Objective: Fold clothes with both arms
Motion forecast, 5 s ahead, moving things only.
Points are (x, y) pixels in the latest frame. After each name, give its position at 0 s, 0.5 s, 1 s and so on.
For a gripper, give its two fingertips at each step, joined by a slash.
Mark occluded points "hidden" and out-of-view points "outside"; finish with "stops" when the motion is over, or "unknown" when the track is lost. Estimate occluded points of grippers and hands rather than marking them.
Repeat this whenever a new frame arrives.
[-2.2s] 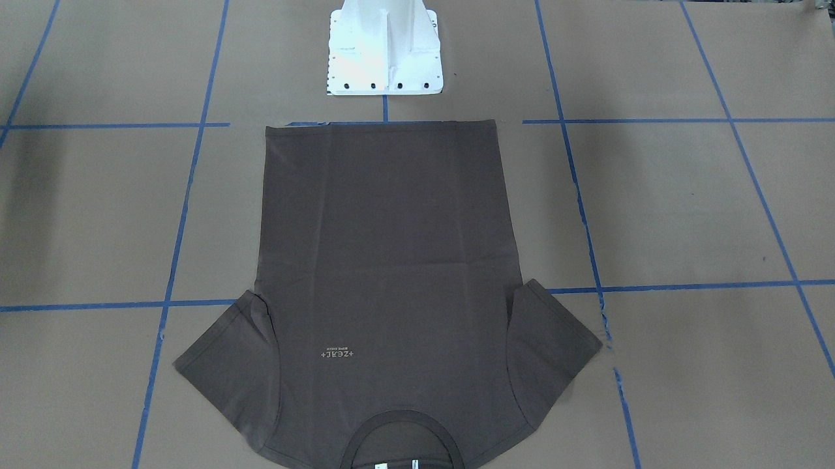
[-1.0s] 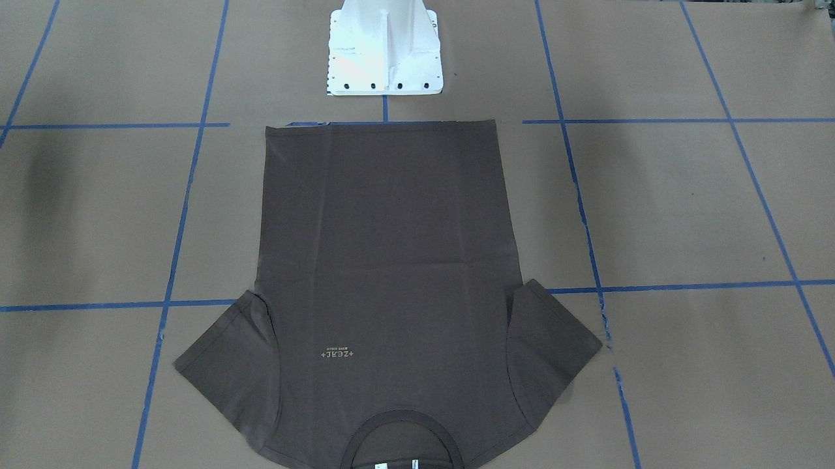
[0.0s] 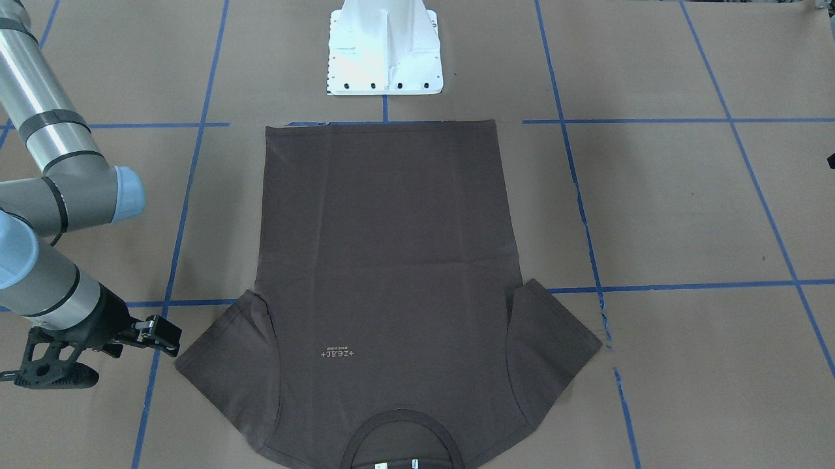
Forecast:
robot's left gripper: outside/(832, 167) outside/(832, 164) outside/(831, 166) outside/(831, 167) outside/(832, 168) outside/(831, 168) outside/(831, 166) outside/(831, 166) outside/(822, 184) (748, 251)/(698, 242) (653, 298)/(607, 300)
robot's right gripper: (173, 350)/(120, 351) (194, 365)/(145, 361) (199, 368)/(157, 362) (195, 364)/(163, 360) (186, 361)/(182, 361) (229, 361)/(228, 360) (285, 359)/(284, 359) (300, 362)/(299, 362) (307, 359)/(287, 354) (286, 320)/(241, 313) (246, 285)/(202, 281)

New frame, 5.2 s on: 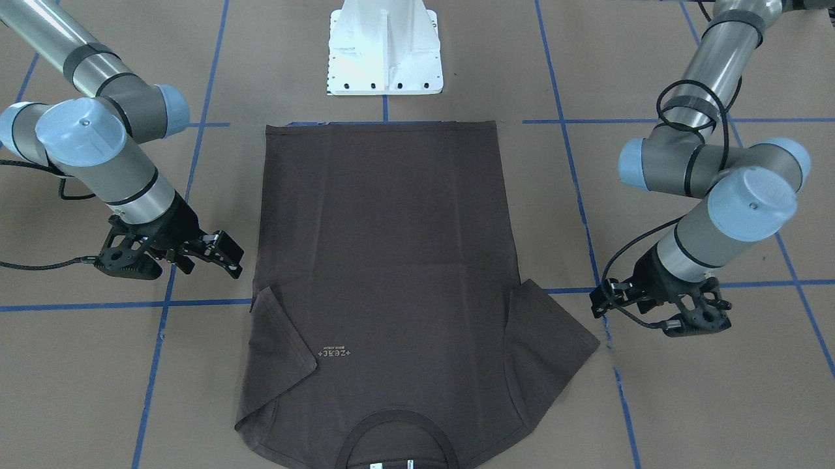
robot's left gripper: (640, 311)/(596, 314) (620, 334)/(581, 337) (610, 339)/(577, 342) (603, 339)/(574, 341) (592, 342)/(579, 342) (569, 345)/(568, 345) (525, 342)/(524, 342) (494, 346)/(493, 346) (487, 347)/(485, 347) (491, 308)/(453, 313) (496, 238)/(456, 238)
robot's right gripper: (239, 276)/(195, 272) (233, 269)/(189, 266) (232, 269)/(188, 265) (232, 268)/(188, 264) (230, 267)/(186, 264) (231, 266)/(187, 262) (231, 266)/(188, 262) (231, 265)/(188, 262) (232, 266)/(188, 262) (251, 247)/(210, 242) (287, 180)/(253, 172)

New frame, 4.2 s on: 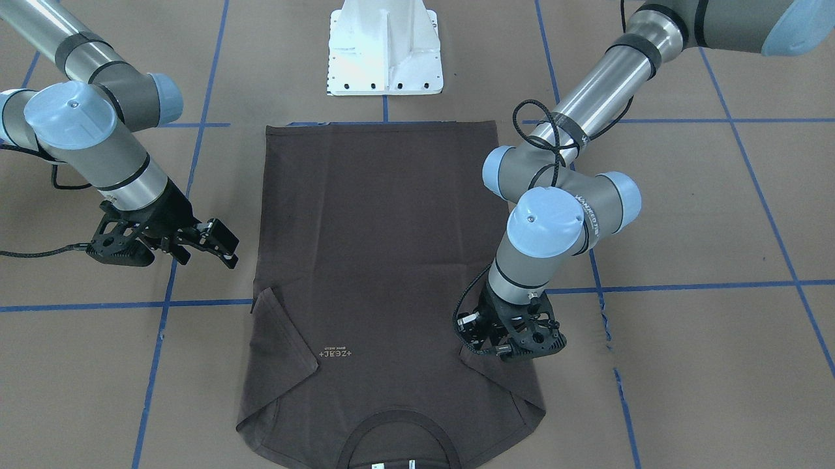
robot's left gripper: (489, 341)/(472, 344) (489, 269)/(448, 271) (497, 230)/(458, 229) (498, 228)/(459, 227) (498, 228)/(458, 227) (499, 228)/(460, 227) (493, 181)/(460, 183) (483, 141)/(457, 146) (498, 121)/(473, 130) (500, 122)/(478, 129) (499, 123)/(480, 130)
robot's right gripper: (235, 263)/(191, 260) (271, 222)/(233, 214) (297, 158)/(264, 149) (289, 142)/(262, 130) (284, 137)/(261, 126) (273, 130)/(272, 130) (276, 123)/(275, 123) stops

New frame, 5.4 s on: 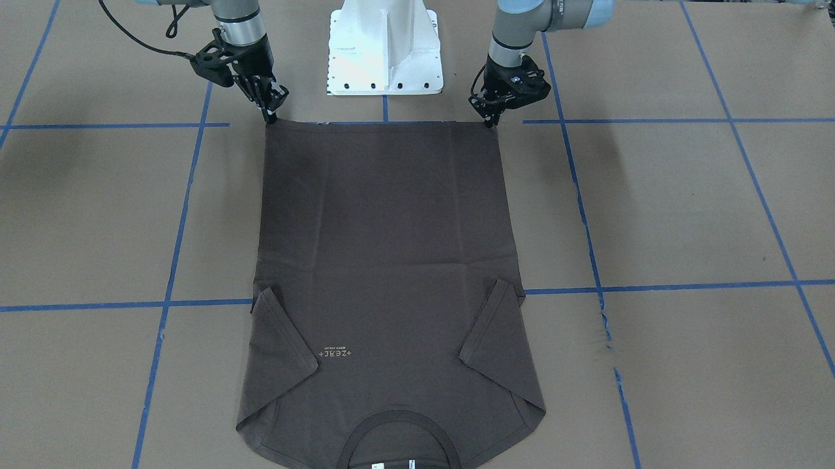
dark brown T-shirt: (389, 304) (388, 296) (386, 284) (384, 270) (382, 263) (383, 283) (384, 302) (384, 305) stops
robot's left gripper: (489, 126)/(488, 127) (482, 110)/(481, 110) (491, 68)/(490, 68) (484, 81)/(483, 81) (497, 151)/(496, 151) (510, 230)/(509, 230) (528, 285)/(527, 285) (530, 315)/(529, 315) (530, 326)/(529, 327) (529, 330)/(528, 330) (532, 332)/(523, 335)
robot's right gripper: (272, 123)/(272, 123) (271, 115)/(271, 114) (260, 83)/(260, 82) (260, 90)/(259, 90) (264, 149)/(264, 149) (245, 250)/(244, 249) (240, 311)/(239, 311) (242, 338)/(241, 337) (243, 347)/(242, 347) (239, 354)/(238, 354) (244, 355)/(243, 355)

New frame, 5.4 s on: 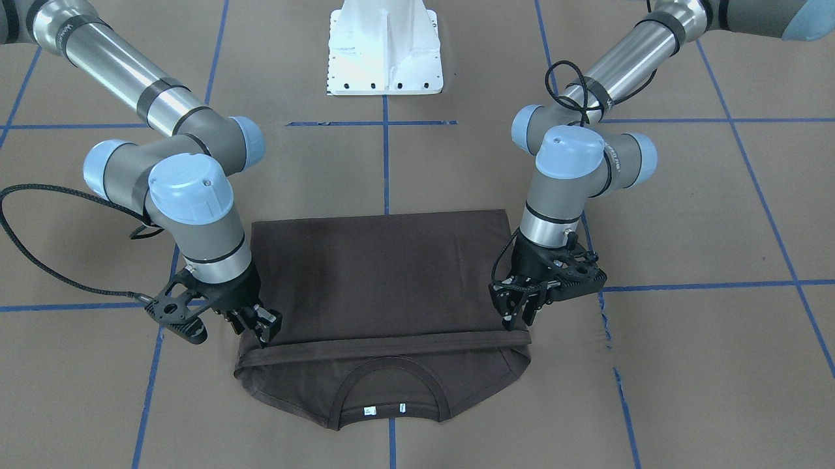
dark brown T-shirt: (384, 310) (384, 310) (384, 310) (384, 310) (384, 310) (381, 304) (350, 237) (325, 182) stops
robot's left gripper: (525, 324)/(507, 328) (526, 308)/(507, 312) (526, 307)/(507, 311) (527, 307)/(508, 312) (526, 307)/(507, 311) (524, 307)/(505, 311) (511, 297)/(492, 300) (495, 276)/(477, 279) (481, 205)/(463, 207) (460, 168)/(443, 173) (461, 167)/(445, 173)
robot's right gripper: (264, 344)/(243, 332) (270, 264)/(246, 250) (271, 235)/(249, 222) (269, 239)/(248, 225) (264, 234)/(256, 229) (263, 206)/(263, 206) (272, 102)/(271, 102) (287, 41)/(277, 39) (290, 67)/(255, 58) (282, 112)/(249, 100) (281, 122)/(247, 110)

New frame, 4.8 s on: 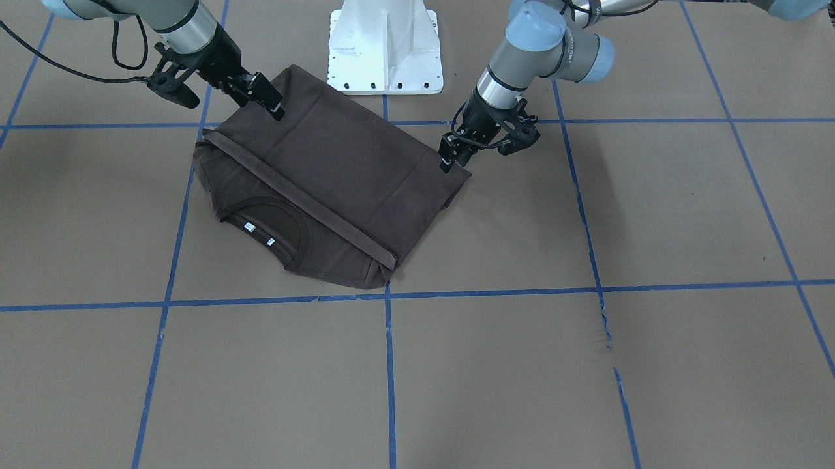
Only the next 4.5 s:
dark brown T-shirt: (325, 182) (325, 182) (332, 193) (343, 211) (355, 228) (362, 242) (367, 254) (371, 266) stops
robot's left gripper: (459, 167)/(443, 172) (461, 168)/(444, 175) (459, 168)/(446, 173) (465, 182)/(464, 182) (474, 256)/(474, 256) (457, 352)/(456, 353) (483, 343)/(468, 349) (485, 319)/(470, 324) stops
robot's right gripper: (281, 118)/(248, 106) (281, 124)/(247, 112) (281, 123)/(248, 112) (281, 124)/(248, 112) (282, 124)/(249, 113) (282, 128)/(249, 117) (303, 145)/(269, 134) (345, 144)/(307, 135) (346, 147)/(306, 141) (316, 147)/(275, 142)

